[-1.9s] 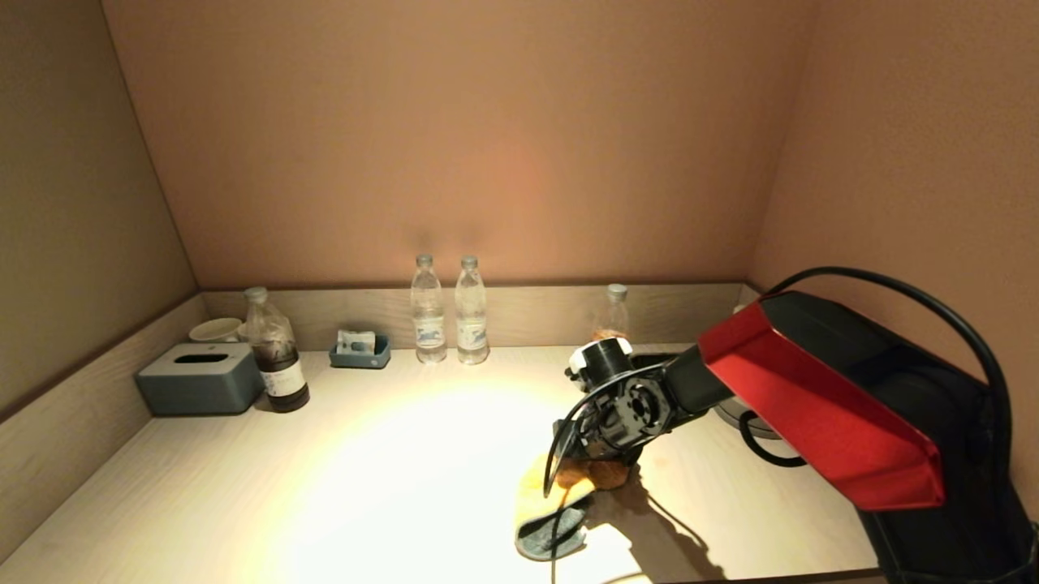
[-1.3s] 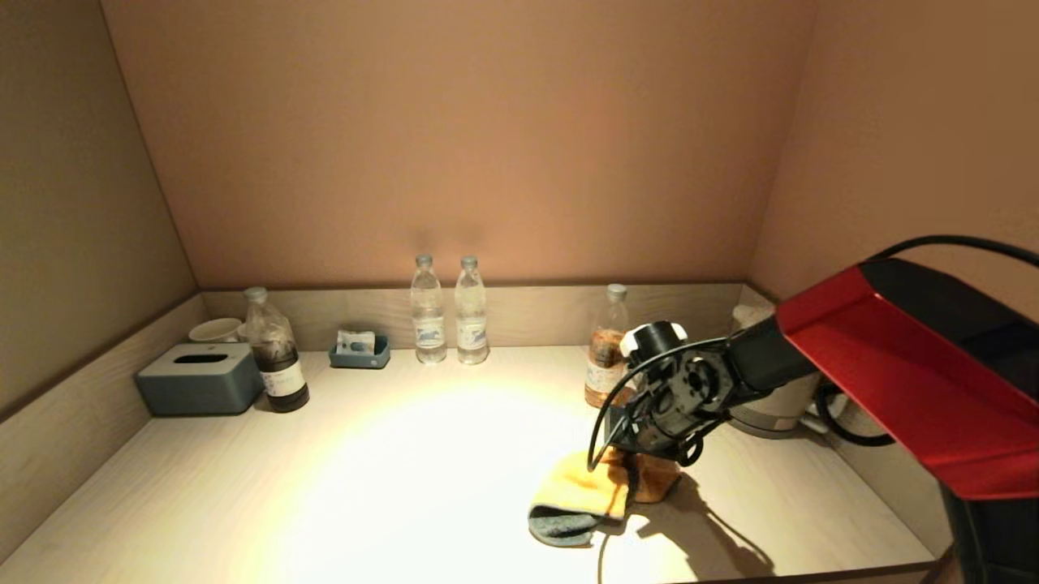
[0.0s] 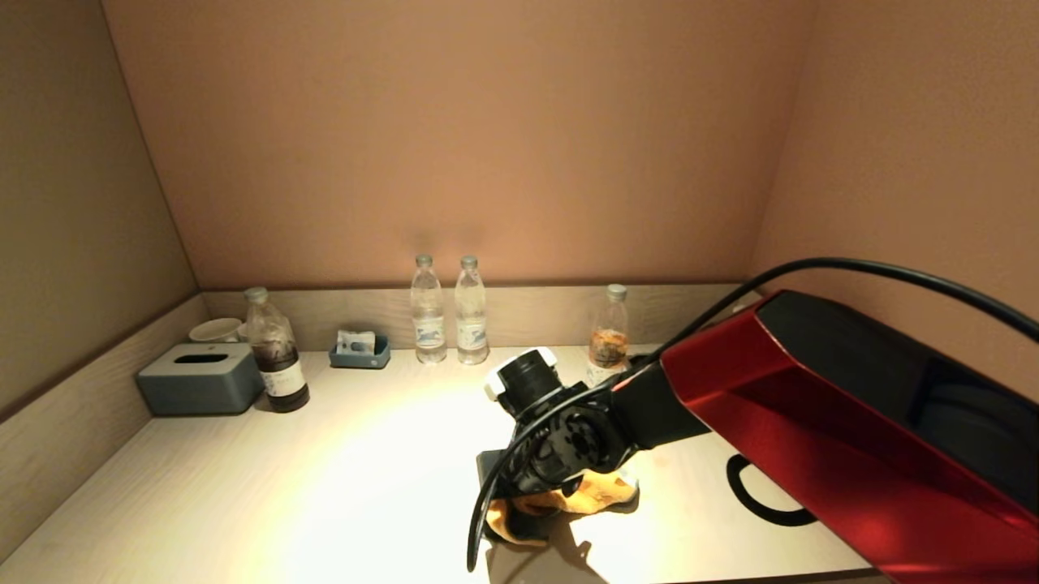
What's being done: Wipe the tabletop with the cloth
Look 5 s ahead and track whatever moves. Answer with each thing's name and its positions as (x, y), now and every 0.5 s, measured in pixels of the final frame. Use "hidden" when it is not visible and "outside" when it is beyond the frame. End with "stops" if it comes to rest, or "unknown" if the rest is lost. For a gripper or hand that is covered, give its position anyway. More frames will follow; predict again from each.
orange and grey cloth: (558, 503) (533, 487) (591, 496) (623, 496) (654, 495) (663, 495) (624, 494) (586, 493) (556, 489) (580, 488) (678, 497)
robot's right gripper: (495, 478) (489, 438) (573, 455) (649, 433) (681, 428) (674, 468) (616, 486) (537, 453) (499, 441) (540, 445) (650, 442)

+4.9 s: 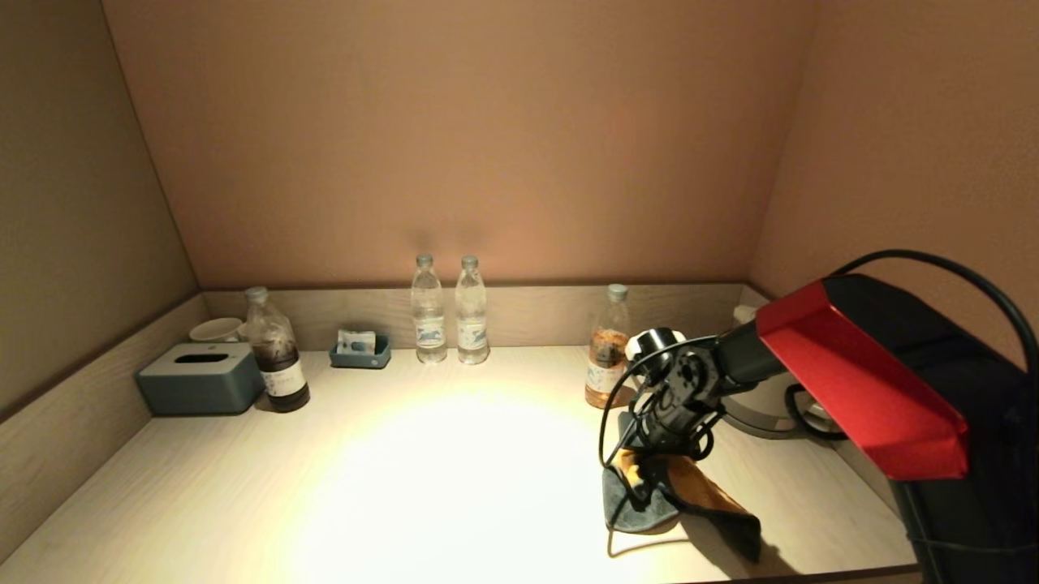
orange and grey cloth: (674, 496) (703, 499) (713, 449) (723, 399) (759, 428) (795, 457) (790, 476) stops
robot's right gripper: (638, 441) (679, 437) (687, 385) (756, 315) (826, 312) (830, 372) (826, 407) (811, 415) (806, 426) (811, 419) (806, 363)

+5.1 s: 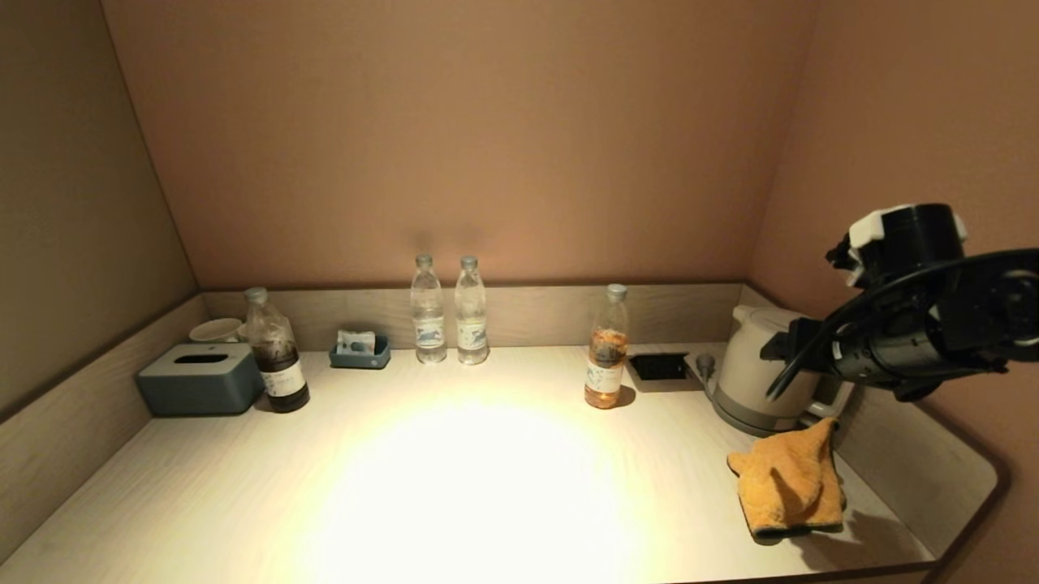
robot's right gripper: (804, 354) (822, 283) (937, 262) outside outside outside outside outside outside outside outside

